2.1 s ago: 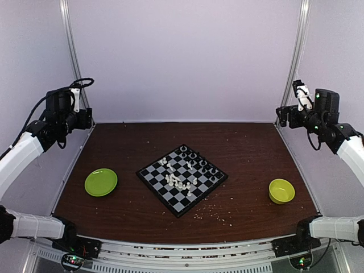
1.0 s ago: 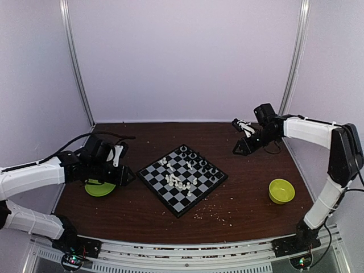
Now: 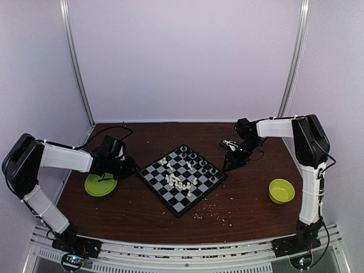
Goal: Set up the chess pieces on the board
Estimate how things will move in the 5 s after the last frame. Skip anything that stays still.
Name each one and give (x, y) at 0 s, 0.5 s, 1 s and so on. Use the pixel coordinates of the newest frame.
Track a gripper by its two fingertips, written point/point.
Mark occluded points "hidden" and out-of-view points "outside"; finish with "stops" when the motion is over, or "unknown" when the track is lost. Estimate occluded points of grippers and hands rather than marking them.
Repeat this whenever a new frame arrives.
chessboard: (182, 180) (182, 180) (182, 181) (186, 182) (192, 186) (193, 187) (190, 187) stops
white chess bishop: (189, 165) (189, 166) (189, 167) (193, 170) (200, 175) (205, 177) (204, 179) (199, 179) stops
white chess pawn: (167, 177) (167, 177) (166, 178) (169, 178) (176, 180) (176, 180) (173, 180) stops
white chess piece: (195, 181) (195, 181) (194, 184) (196, 187) (201, 193) (200, 194) (194, 196) stops
white chess piece: (168, 180) (168, 180) (167, 181) (170, 181) (176, 183) (175, 183) (172, 183) stops
left gripper: (138, 172)/(137, 168) (142, 169)/(141, 166) (143, 169)/(141, 167) (148, 171)/(146, 167) (155, 168)/(154, 164) (161, 167)/(160, 163) (165, 167)/(163, 164) (166, 156)/(166, 153) (179, 155)/(182, 152) (192, 173)/(195, 170) (197, 180)/(201, 177)
right gripper: (223, 169)/(226, 171) (223, 171)/(226, 173) (224, 175)/(227, 176) (227, 181)/(230, 183) (233, 190)/(236, 192) (234, 196)/(237, 197) (230, 202)/(234, 203) (239, 189)/(242, 191) (253, 169)/(255, 171) (255, 168)/(257, 170) (256, 168)/(258, 170)

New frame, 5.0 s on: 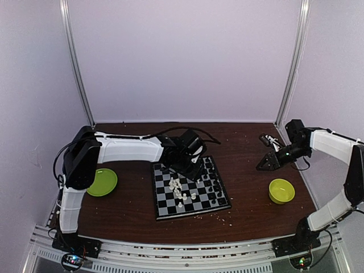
white chess bishop: (198, 179) (201, 180) (202, 180) (200, 179) (199, 178) (197, 178) (195, 178) (193, 177) hidden hidden (191, 164)
left gripper: (197, 180)/(201, 177) (199, 181)/(203, 177) (198, 183)/(203, 179) (197, 180)/(201, 177) (196, 177)/(200, 175) (195, 178)/(200, 175) (193, 178)/(198, 176) (190, 179)/(194, 177) (186, 182)/(190, 179) (185, 182)/(190, 180) (187, 172)/(190, 169)
right gripper: (256, 168)/(258, 170) (256, 168)/(258, 171) (256, 169)/(258, 172) (256, 170)/(258, 172) (256, 170)/(258, 172) (256, 171)/(259, 173) (257, 171)/(259, 174) (257, 172)/(259, 174) (256, 172)/(258, 174) (256, 172)/(258, 175) (247, 154)/(249, 157)

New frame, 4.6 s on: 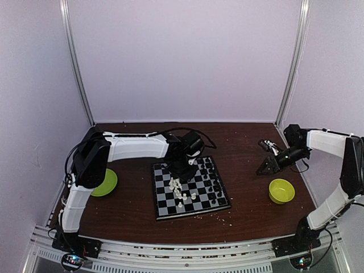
white chess bishop: hidden (191, 164) (193, 164) (194, 163) (194, 163) (200, 162) (194, 180) hidden hidden hidden hidden
white chess pawn: (172, 180) (172, 180) (172, 180) (172, 180) (172, 180) (172, 180) (165, 170) (156, 161) (154, 161) (154, 164) (155, 167)
left gripper: (185, 182)/(190, 180) (188, 168)/(190, 164) (191, 168)/(191, 164) (193, 168)/(192, 164) (194, 168)/(192, 164) (184, 173)/(184, 169) (166, 171)/(167, 167) (157, 164)/(156, 160) (155, 165)/(154, 161) (155, 167)/(154, 163) (158, 176)/(159, 172)
right gripper: (256, 172)/(258, 175) (244, 148)/(246, 150) (218, 153)/(220, 156) (198, 158)/(201, 160) (195, 161)/(198, 163) (200, 160)/(202, 162) (193, 179)/(196, 181) (182, 201)/(185, 204) (181, 206)/(185, 208) (181, 206)/(185, 208) (183, 198)/(188, 200)

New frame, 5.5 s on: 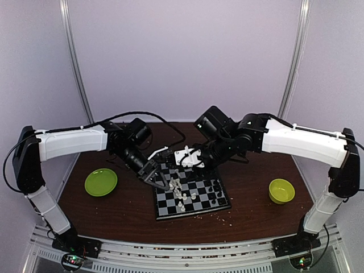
left gripper: (167, 189)/(169, 186) (165, 191)/(168, 188) (159, 193)/(164, 190) (159, 188)/(163, 184) (163, 177)/(165, 173) (173, 172)/(173, 169) (178, 173)/(178, 169) (179, 172)/(179, 168) (173, 180)/(175, 177) (167, 194)/(172, 193) (168, 202)/(172, 200)
right gripper: (187, 177)/(192, 179) (179, 190)/(185, 192) (178, 193)/(185, 195) (179, 188)/(185, 190) (179, 178)/(183, 181) (177, 174)/(180, 178) (178, 173)/(181, 178) (183, 176)/(186, 181) (205, 178)/(208, 182) (218, 174)/(222, 177) (218, 174)/(221, 177)

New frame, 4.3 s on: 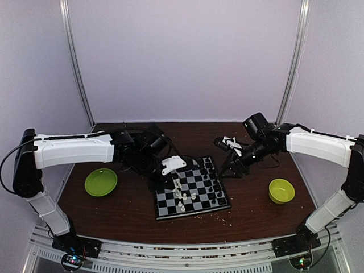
white chess piece: (193, 196) (193, 196) (193, 196) (193, 196) (193, 196) (193, 196) (193, 195) (188, 193) (175, 198) (162, 202) (161, 202)
left gripper: (166, 191)/(171, 189) (167, 198)/(172, 197) (168, 206)/(173, 205) (175, 203)/(181, 201) (188, 195)/(194, 193) (190, 196)/(196, 195) (191, 195)/(196, 193) (185, 194)/(190, 192) (172, 198)/(177, 196) (158, 202)/(164, 200) (158, 199)/(164, 197)
right gripper: (218, 175)/(222, 177) (218, 174)/(221, 177) (217, 174)/(221, 176) (218, 173)/(221, 176) (222, 169)/(225, 172) (224, 167)/(226, 170) stops

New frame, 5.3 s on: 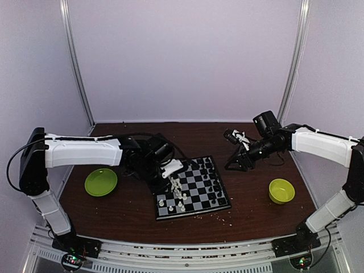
white chess piece: (171, 183) (171, 183) (171, 183) hidden hidden (161, 196) stops
left gripper: (159, 193)/(166, 192) (169, 180)/(175, 178) (168, 184)/(174, 182) (168, 186)/(173, 184) (167, 187)/(172, 185) (162, 191)/(167, 189) (157, 196)/(162, 194) (157, 196)/(162, 194) (157, 196)/(163, 194) (161, 191)/(167, 189) (166, 189)/(171, 187)

